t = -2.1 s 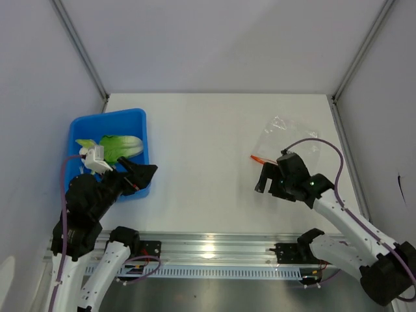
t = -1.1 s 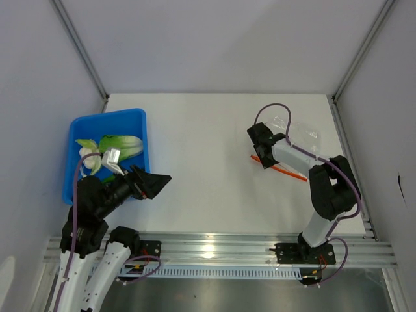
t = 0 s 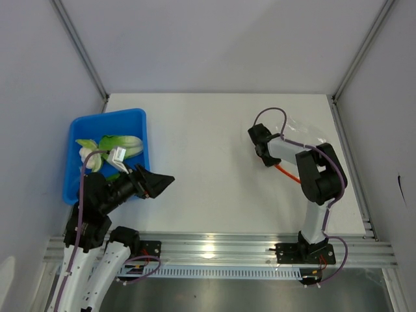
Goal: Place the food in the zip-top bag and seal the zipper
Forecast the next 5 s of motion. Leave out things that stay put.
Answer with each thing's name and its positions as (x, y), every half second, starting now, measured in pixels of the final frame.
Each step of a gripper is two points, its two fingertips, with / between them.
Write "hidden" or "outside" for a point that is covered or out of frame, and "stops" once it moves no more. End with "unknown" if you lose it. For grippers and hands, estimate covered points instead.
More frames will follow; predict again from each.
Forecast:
clear zip-top bag with orange zipper: (294, 149) (264, 161) (234, 174) (225, 172) (219, 165) (231, 170) (252, 179) (264, 176) (272, 173) (270, 171) (263, 166)
robot's left gripper: (161, 175)/(173, 176) (181, 178)/(192, 180) (191, 177)/(204, 178) (198, 177)/(206, 178) (193, 172)/(193, 172) (203, 178)/(203, 178) (207, 182)/(207, 182) (206, 182)/(209, 183) (198, 181)/(202, 182) (189, 173)/(195, 174) (160, 152)/(169, 149)
robot's right gripper: (278, 163)/(278, 163) (241, 148)/(241, 148) (207, 171)/(207, 171) (206, 169)/(206, 169) (244, 165)/(244, 165) (250, 156)/(250, 156) (234, 167)/(242, 165) (230, 172)/(249, 167) (245, 185)/(262, 178) (259, 180)/(259, 179) (249, 169)/(249, 169)

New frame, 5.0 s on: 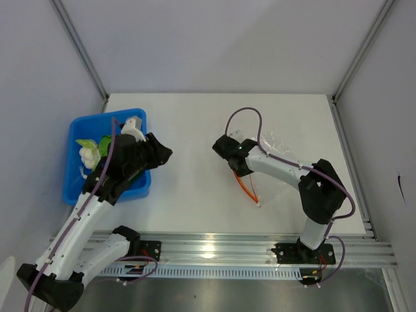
clear zip-top bag with orange zipper: (264, 166) (251, 157) (247, 156) (246, 157) (247, 157) (247, 158) (247, 159) (248, 159) (251, 156) (242, 160) (232, 168)
green lettuce head: (120, 148) (120, 148) (120, 148) (120, 148) (120, 148) (121, 148) (121, 148) (124, 144) (130, 137) (166, 139) (191, 143)
robot's left gripper: (161, 153)/(171, 151) (133, 146)/(147, 132) (120, 156)/(126, 133) (123, 163)/(122, 141) (127, 156)/(125, 136) (126, 155)/(125, 136) (126, 149)/(126, 147) (126, 143)/(126, 143) (133, 143)/(133, 142) (174, 147)/(174, 147) (194, 152)/(194, 152)
robot's right gripper: (250, 171)/(250, 171) (240, 150)/(240, 150) (236, 153)/(236, 153) (235, 154)/(235, 154) (235, 155)/(235, 155) (236, 155)/(236, 155) (236, 156)/(236, 156) (237, 157)/(237, 157) (241, 153)/(241, 153) (229, 156)/(229, 156) (218, 163)/(218, 163)

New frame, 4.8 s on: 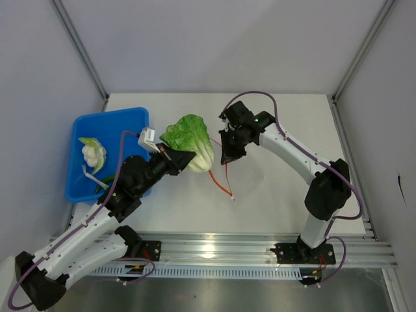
clear zip-top bag with orange zipper: (237, 166) (226, 169) (230, 166) (237, 164) (231, 170) (239, 170) (247, 166) (252, 163) (256, 164) stops
green lettuce head: (190, 143) (192, 143) (194, 149) (202, 155) (207, 155) (209, 155) (216, 158) (221, 159) stops
robot's left gripper: (193, 152)/(194, 152) (196, 152)/(196, 152) (198, 151)/(198, 151) (202, 165)/(202, 165) (207, 163)/(207, 163) (204, 165)/(214, 163) (202, 163)/(219, 161) (180, 161)/(195, 159) (190, 179)/(195, 177) (208, 177)/(214, 175) (212, 174)/(216, 172)
robot's right gripper: (222, 163)/(222, 163) (212, 162)/(212, 162) (215, 156)/(215, 156) (210, 142)/(210, 142) (214, 153)/(214, 153) (215, 152)/(215, 152) (219, 151)/(219, 151) (225, 148)/(225, 148) stops

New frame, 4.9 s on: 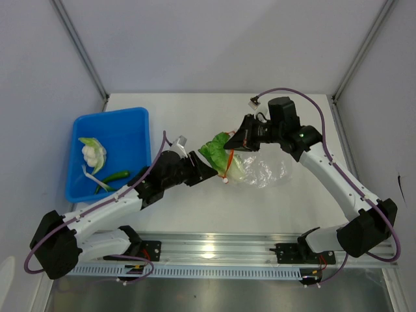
clear zip-top bag with orange zipper: (255, 162) (257, 163) (257, 163) (257, 163) (258, 163) (258, 163) (258, 161) (258, 160) (258, 161) (248, 157) (233, 153)
green lettuce head: (223, 157) (223, 157) (224, 157) (224, 157) (224, 157) (224, 157) (223, 155) (224, 155) (225, 156) (228, 152) (233, 156)
robot's left gripper: (211, 174)/(216, 172) (212, 173)/(215, 171) (211, 176)/(214, 173) (211, 178)/(214, 174) (214, 176)/(217, 171) (215, 173)/(218, 168) (219, 173)/(220, 170) (222, 175)/(223, 172) (225, 173)/(225, 171) (221, 164)/(221, 164) (215, 147)/(215, 147)
robot's right gripper: (224, 146)/(224, 146) (225, 146)/(225, 146) (226, 146)/(226, 146) (226, 145)/(226, 145) (226, 146)/(226, 146) (226, 146)/(226, 146) (224, 143)/(224, 143) (223, 141)/(223, 141) (223, 143)/(223, 143) (232, 150)/(232, 150) (248, 146)/(248, 146)

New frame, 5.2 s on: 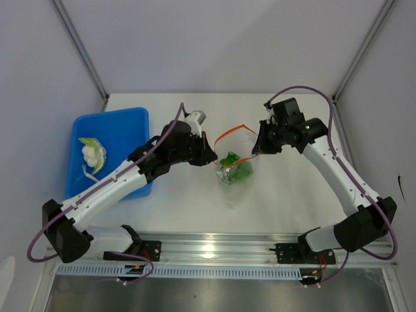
clear zip-top bag with orange zipper: (235, 159) (244, 159) (245, 160) (240, 155) (251, 153) (246, 176) (239, 161) (254, 150) (250, 156) (242, 160) (239, 163)
green lettuce head: (235, 168) (244, 168) (244, 171) (231, 166) (254, 169) (245, 190) (235, 175) (255, 169) (254, 168) (249, 170) (245, 172)
robot's left gripper: (217, 156)/(217, 156) (226, 167)/(226, 167) (228, 162)/(228, 162) (229, 180)/(229, 180) (227, 147)/(227, 147) (235, 162)/(235, 162) (234, 168)/(234, 168) (240, 154)/(240, 154) (223, 170)/(233, 172) (161, 143)/(184, 138) (106, 153)/(125, 136)
robot's right gripper: (253, 152)/(253, 152) (258, 156)/(258, 156) (259, 150)/(259, 150) (256, 171)/(256, 171) (259, 137)/(259, 137) (257, 139)/(257, 139) (255, 152)/(255, 152) (263, 133)/(263, 133) (258, 140)/(258, 140) (249, 143)/(249, 143) (238, 152)/(238, 152)

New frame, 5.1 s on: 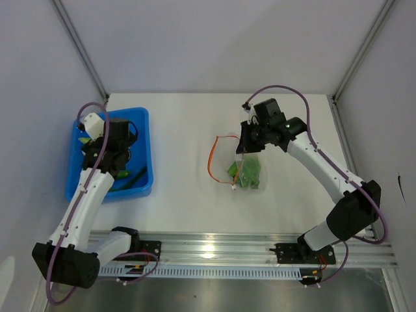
white cauliflower with pale green leaves: (93, 153) hidden hidden hidden (93, 153) (96, 149) (104, 136) (135, 133) (192, 155) (215, 166) (221, 168)
robot's left gripper: (105, 154)/(123, 137) (87, 162)/(105, 146) (80, 158)/(100, 146) (86, 158)/(106, 149) (84, 157)/(103, 149) (89, 151)/(99, 148) (96, 143)/(106, 138) (126, 134)/(136, 129) (192, 153)/(198, 156) (206, 167)/(212, 168) (211, 171)/(219, 170)
robot's right gripper: (237, 152)/(237, 152) (230, 159)/(230, 159) (228, 159)/(228, 159) (231, 159)/(231, 159) (233, 158)/(233, 158) (233, 158)/(233, 158) (235, 158)/(235, 158) (239, 150)/(239, 150) (238, 159)/(238, 159) stops

